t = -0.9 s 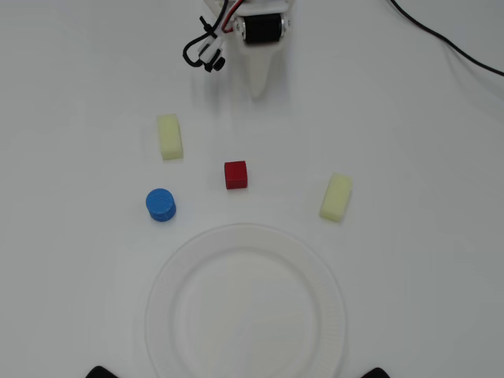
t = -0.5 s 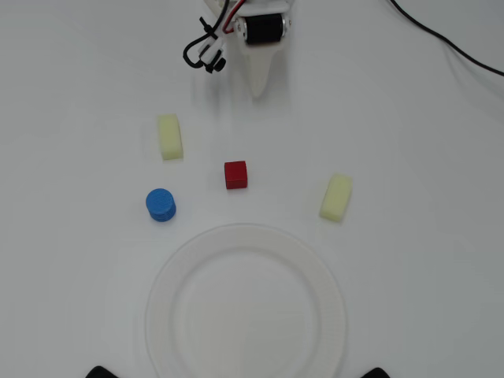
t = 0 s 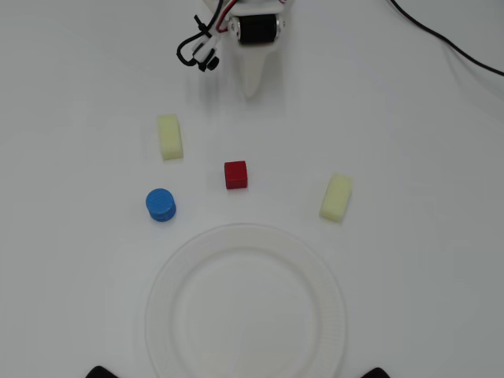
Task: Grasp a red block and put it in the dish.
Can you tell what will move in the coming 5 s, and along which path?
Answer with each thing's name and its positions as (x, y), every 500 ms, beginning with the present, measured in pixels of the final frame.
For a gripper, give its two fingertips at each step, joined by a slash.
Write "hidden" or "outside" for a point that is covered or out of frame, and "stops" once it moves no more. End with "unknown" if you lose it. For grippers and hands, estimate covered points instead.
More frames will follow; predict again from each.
red block: (235, 175) (235, 175) (235, 175) (236, 175) (236, 174) (233, 173) (226, 169) (219, 165) (218, 179) (227, 219) (235, 260)
white robot gripper: (250, 98)/(248, 94) (254, 133)/(249, 118) (255, 168)/(247, 143) (237, 197)/(233, 164) (227, 192)/(229, 167) (236, 196)/(232, 169) (233, 189)/(225, 165) (230, 182)/(219, 162) (232, 190)/(218, 171) (240, 222)/(224, 197) (249, 255)/(231, 224)

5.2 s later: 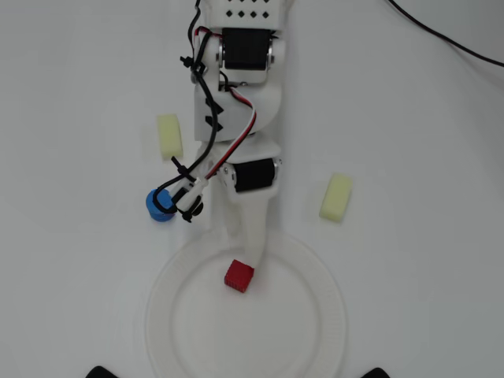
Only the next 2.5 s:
white robot gripper: (252, 268)/(233, 235) (246, 212)/(230, 183) (239, 156)/(227, 132) (239, 116)/(231, 99) (249, 101)/(247, 95) (257, 98)/(255, 94)

